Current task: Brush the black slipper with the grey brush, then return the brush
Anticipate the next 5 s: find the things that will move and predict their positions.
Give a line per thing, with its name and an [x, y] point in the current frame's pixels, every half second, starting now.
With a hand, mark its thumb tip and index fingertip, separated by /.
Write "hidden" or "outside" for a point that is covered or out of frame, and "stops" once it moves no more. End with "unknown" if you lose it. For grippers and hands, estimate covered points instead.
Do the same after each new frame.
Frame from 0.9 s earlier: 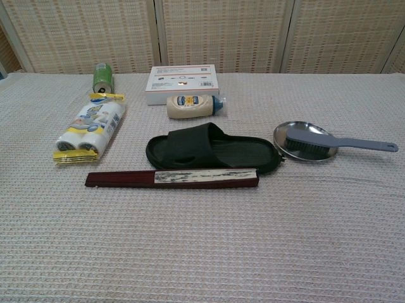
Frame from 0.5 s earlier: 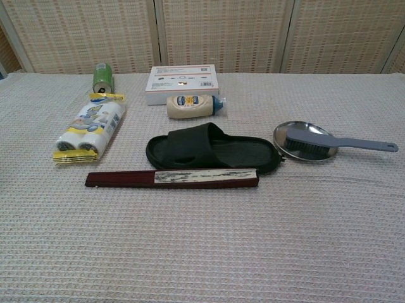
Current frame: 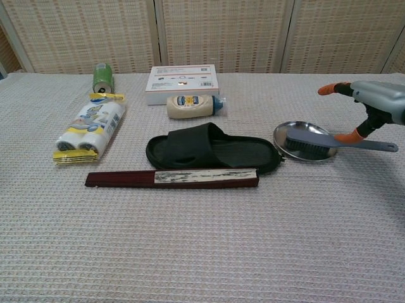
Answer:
grey brush: [335, 142] [335, 142] [336, 143] [333, 140] [319, 126] [273, 125] [251, 144] [238, 149] [255, 143] [237, 149] [240, 149]
black slipper: [213, 150] [213, 150] [213, 150] [213, 150] [213, 150] [213, 150] [212, 150] [203, 151] [206, 150] [203, 151] [208, 151]
robot hand with orange fingertips: [336, 137]/[320, 92] [318, 148]/[306, 120] [309, 151]/[301, 132] [305, 146]/[300, 129] [292, 133]/[286, 116] [256, 136]/[246, 120] [236, 156]/[225, 138] [224, 161]/[213, 143] [243, 155]/[231, 138] [224, 162]/[212, 144] [231, 161]/[219, 142]

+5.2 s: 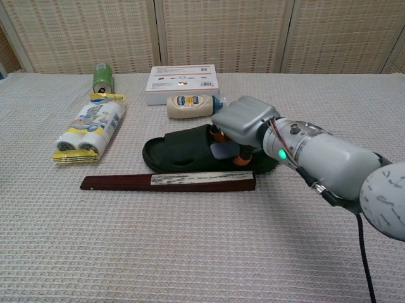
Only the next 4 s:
grey brush: [242, 148] [256, 143] [289, 114] [331, 106] [352, 92] [378, 102] [367, 122] [362, 125] [360, 128]
round metal plate: [306, 141] [306, 141] [306, 141] [338, 136] [343, 136] stops
robot hand with orange fingertips: [234, 161]/[222, 141] [247, 157]/[234, 137] [272, 118]/[266, 101] [314, 109]/[306, 94] [335, 97]/[325, 84] [359, 109]/[346, 97] [348, 130]/[333, 117] [351, 130]/[320, 106] [384, 135]/[350, 81]

